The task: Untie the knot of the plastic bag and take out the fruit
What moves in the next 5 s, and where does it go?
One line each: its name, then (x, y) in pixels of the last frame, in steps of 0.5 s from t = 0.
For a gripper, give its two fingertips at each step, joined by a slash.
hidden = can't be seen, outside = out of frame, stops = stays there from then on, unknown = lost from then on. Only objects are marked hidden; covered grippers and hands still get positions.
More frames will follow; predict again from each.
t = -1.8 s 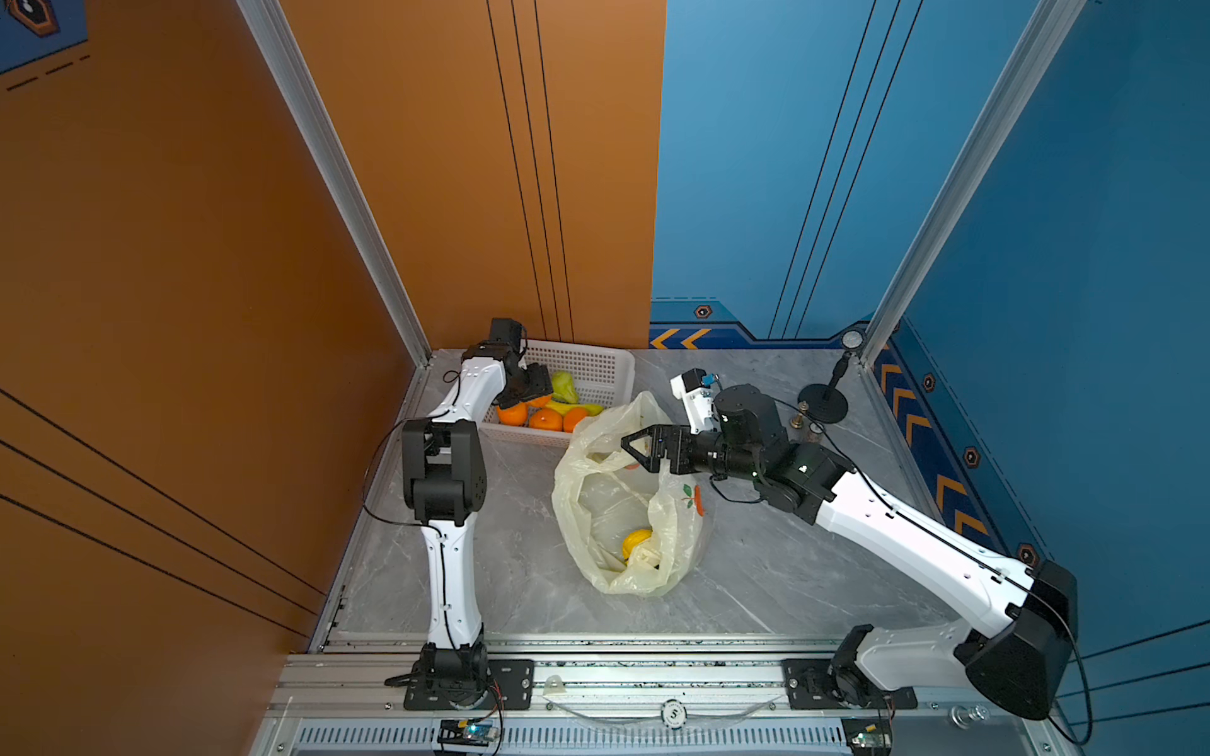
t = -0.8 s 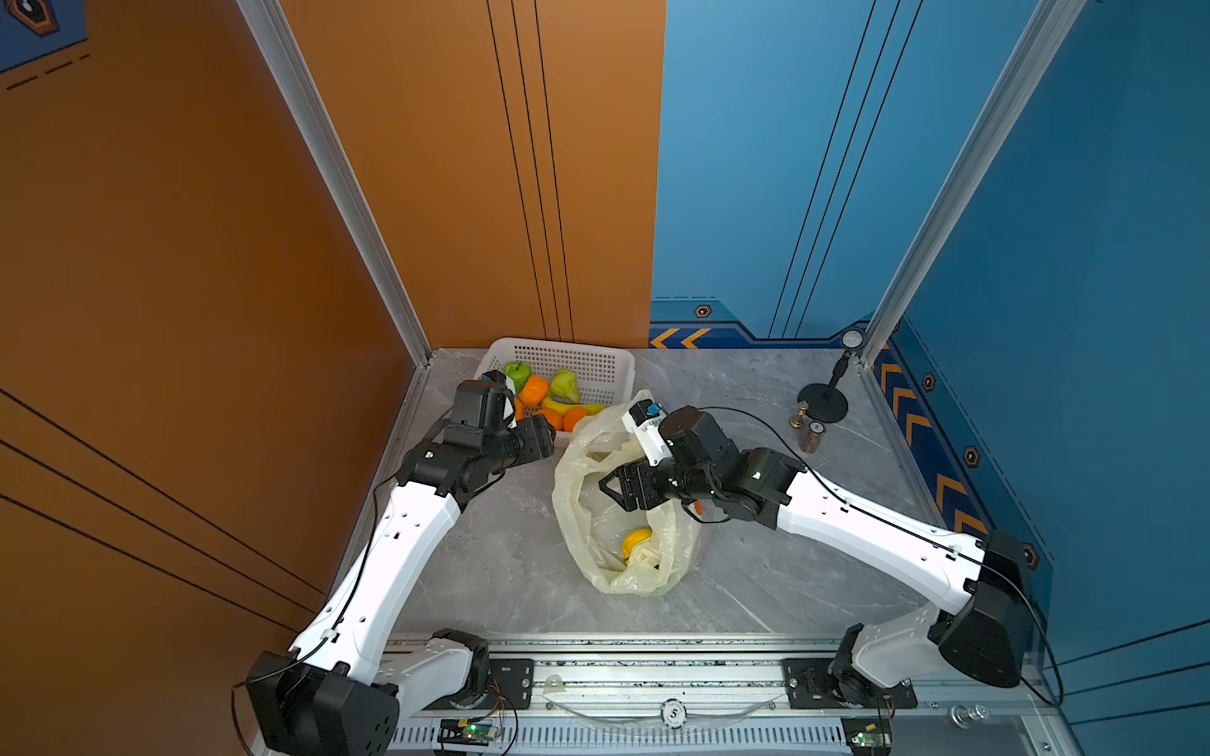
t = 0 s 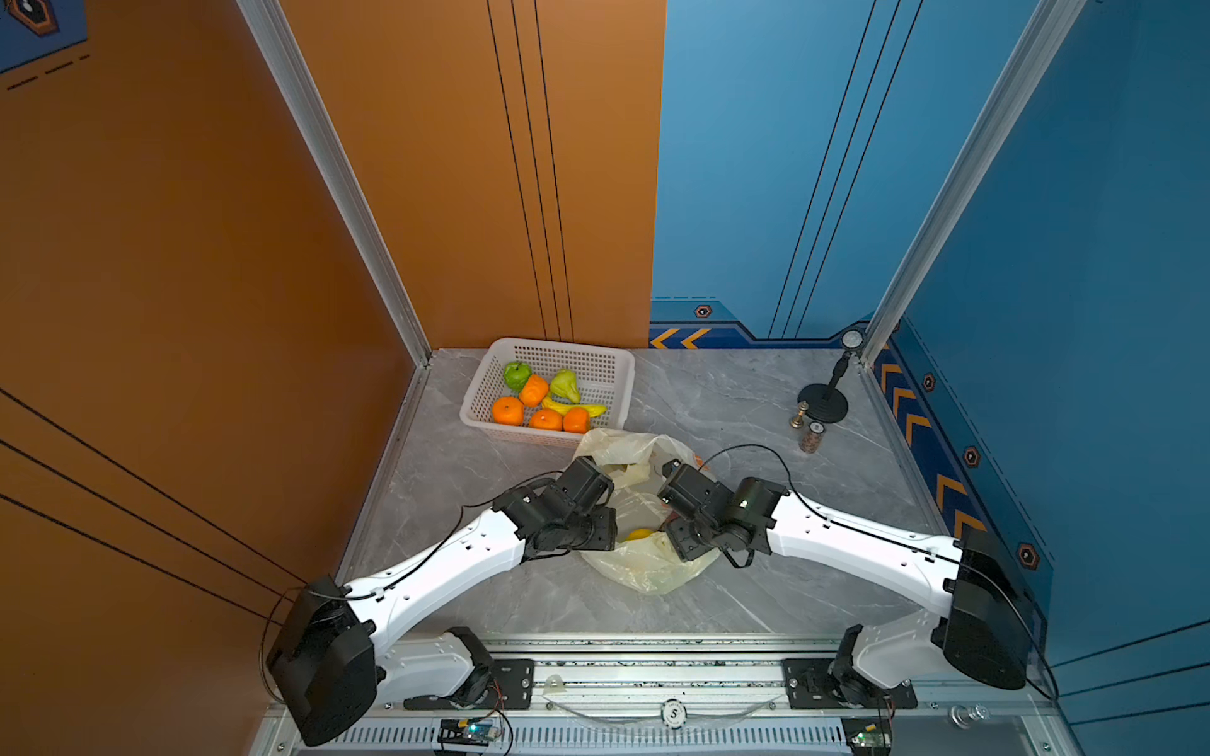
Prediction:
pale yellow plastic bag: (641, 510) (656, 514) (654, 510) (658, 508) (654, 507) (644, 502) (635, 490) (630, 488) (623, 491) stops
pink dragon fruit: hidden (681, 537) hidden (679, 533) (675, 532) (662, 518) (652, 488) (648, 484) (644, 490) (633, 494) (632, 493)
robot's left gripper: (586, 531)/(616, 532) (614, 549)/(642, 557) (628, 553)/(655, 566) (627, 551)/(654, 565) (624, 546)/(654, 560) (617, 541)/(648, 556) (615, 535)/(647, 548) (584, 492)/(616, 495) (605, 469)/(637, 453) (617, 474)/(648, 456) (623, 472)/(646, 457)
robot's right gripper: (675, 538)/(705, 521) (688, 560)/(723, 542) (670, 524)/(710, 511) (669, 520)/(710, 513) (670, 521)/(704, 518) (660, 502)/(687, 503) (655, 466)/(676, 476) (648, 460)/(665, 471) (640, 465)/(658, 461) (625, 475)/(640, 462) (620, 481)/(644, 459)

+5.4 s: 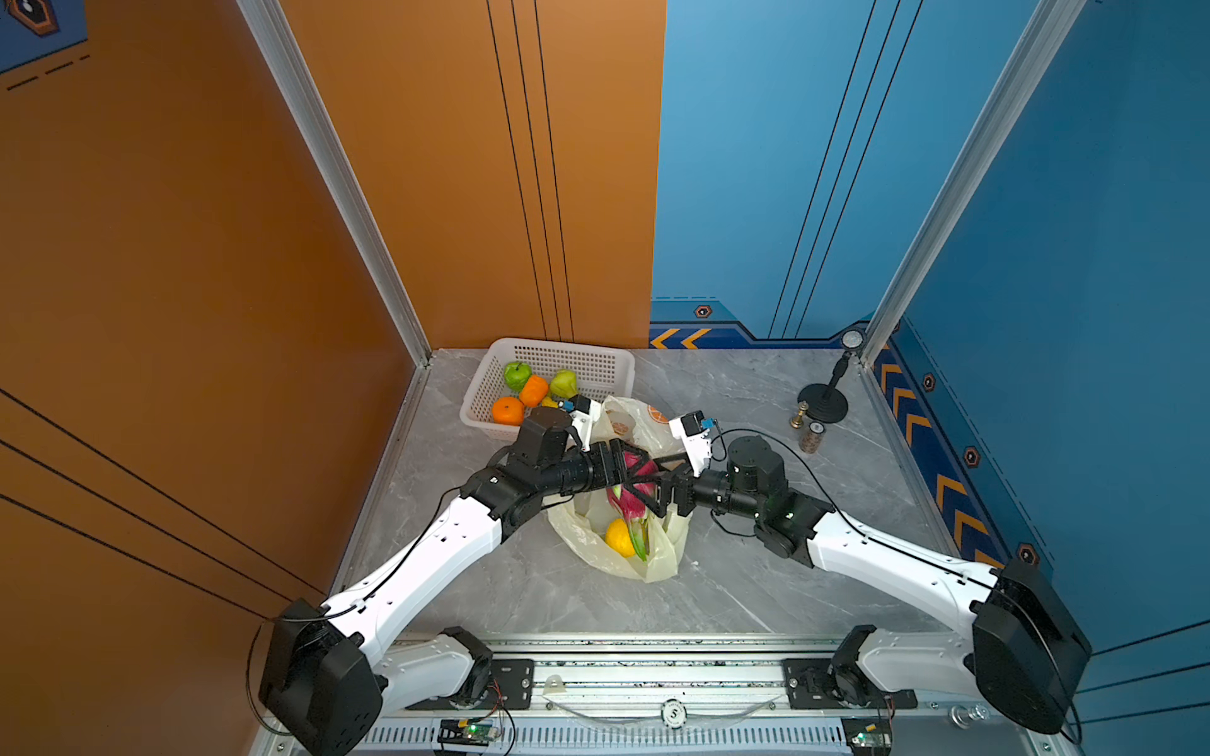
pink dragon fruit: (633, 491) (624, 476) (581, 420) (548, 399) (547, 391) (558, 391) stops
robot's left gripper: (619, 464)/(645, 456) (608, 446)/(634, 442) (561, 393)/(590, 386) (504, 378)/(534, 363) (528, 374)/(550, 356) (532, 387)/(561, 362) (511, 368)/(545, 342) (513, 405)/(558, 395) (518, 467)/(561, 492) (543, 485)/(576, 520) (540, 478)/(579, 500)
robot's right gripper: (628, 481)/(655, 464) (654, 481)/(677, 473) (673, 488)/(703, 488) (682, 452)/(710, 451) (677, 439)/(705, 442) (672, 446)/(703, 449) (650, 462)/(681, 457) (604, 511)/(633, 497) (611, 525)/(643, 507) stops

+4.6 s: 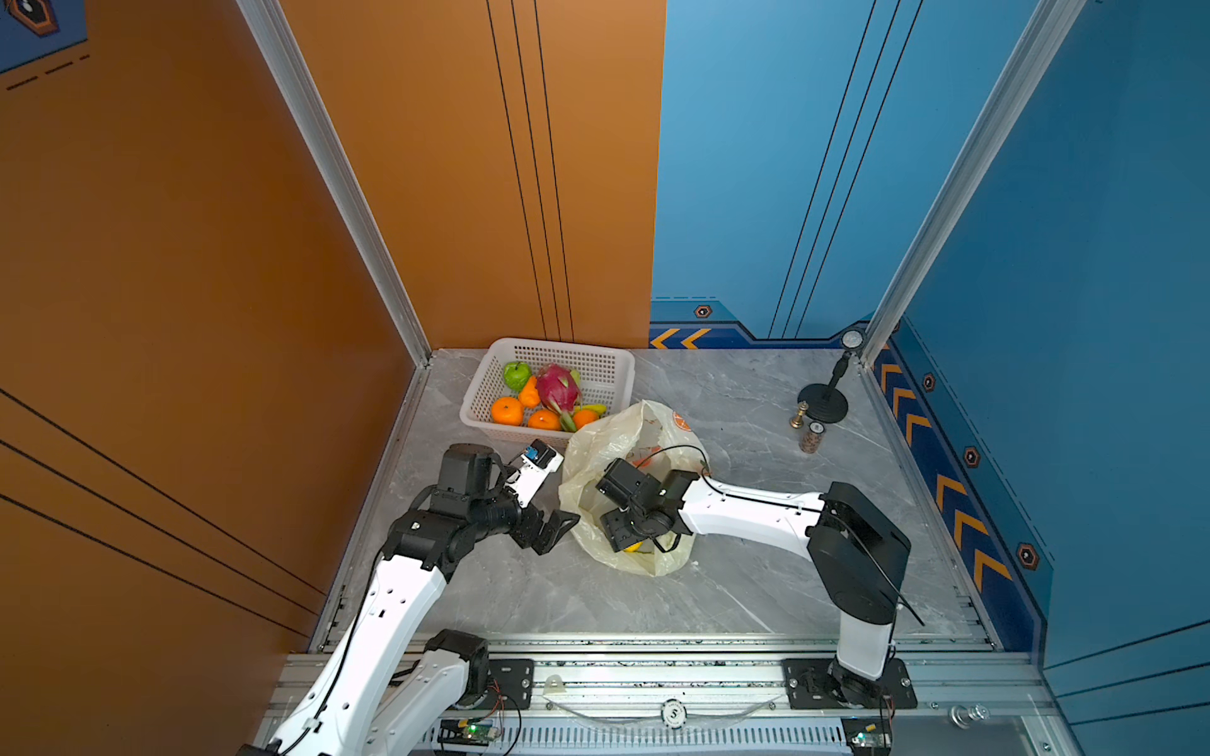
round yellow fruit: (630, 537) hidden (614, 499) (628, 456) (630, 438) (622, 431) (591, 407) (522, 367) hidden (516, 412) hidden
robot's left gripper: (544, 487)/(578, 519) (539, 478)/(579, 498) (535, 478)/(576, 492) (561, 442)/(598, 482) (617, 408)/(645, 459) (630, 412)/(649, 447) (581, 371)/(612, 393) (503, 380)/(535, 376) (508, 396)/(537, 392) (503, 414)/(544, 411) (486, 387)/(534, 382)
robot's right gripper: (610, 534)/(640, 520) (605, 523)/(636, 511) (603, 503)/(632, 492) (622, 447)/(647, 445) (618, 433)/(638, 434) (616, 431)/(636, 433) (627, 418)/(656, 421) (634, 418)/(667, 420) (639, 426)/(674, 429) (650, 425)/(685, 428) (715, 398)/(758, 408)

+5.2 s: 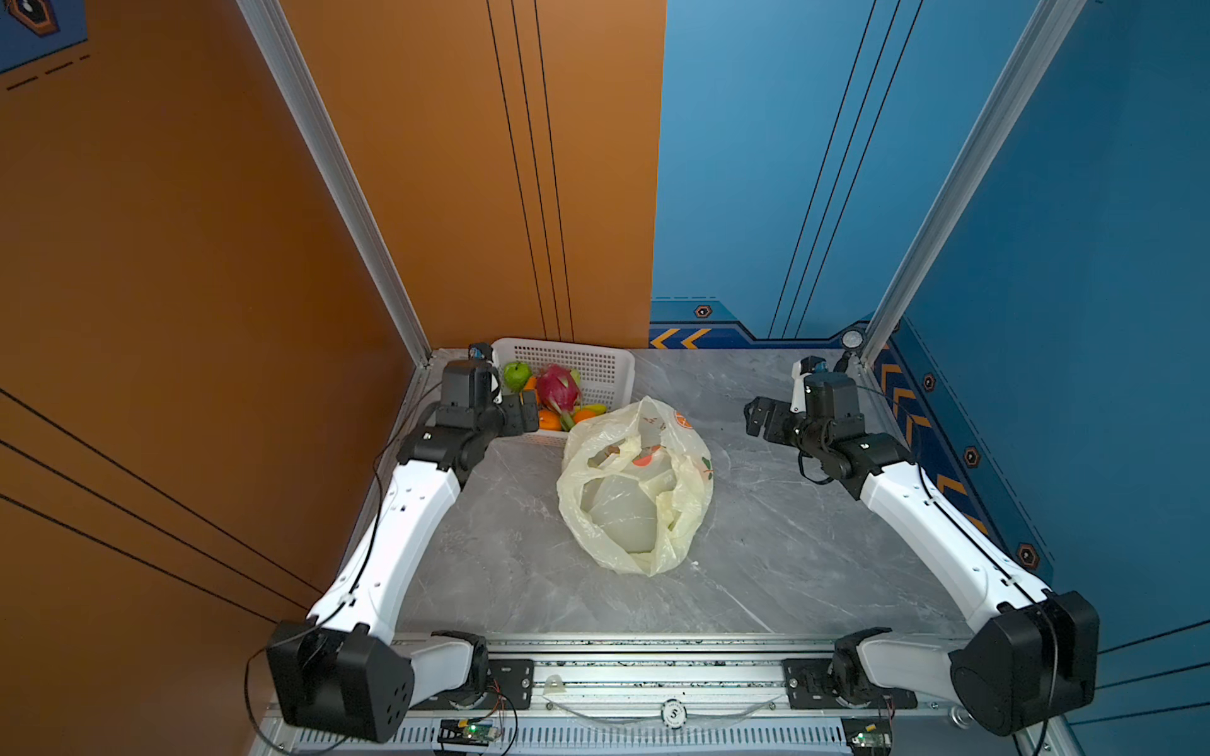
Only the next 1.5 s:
robot's left gripper: (481, 407)/(532, 402) (461, 480)/(511, 477) (469, 471)/(515, 471) (482, 458)/(526, 459)
robot's right gripper: (748, 409)/(794, 419) (775, 452)/(822, 455) (787, 456)/(835, 462) (786, 455)/(833, 460)

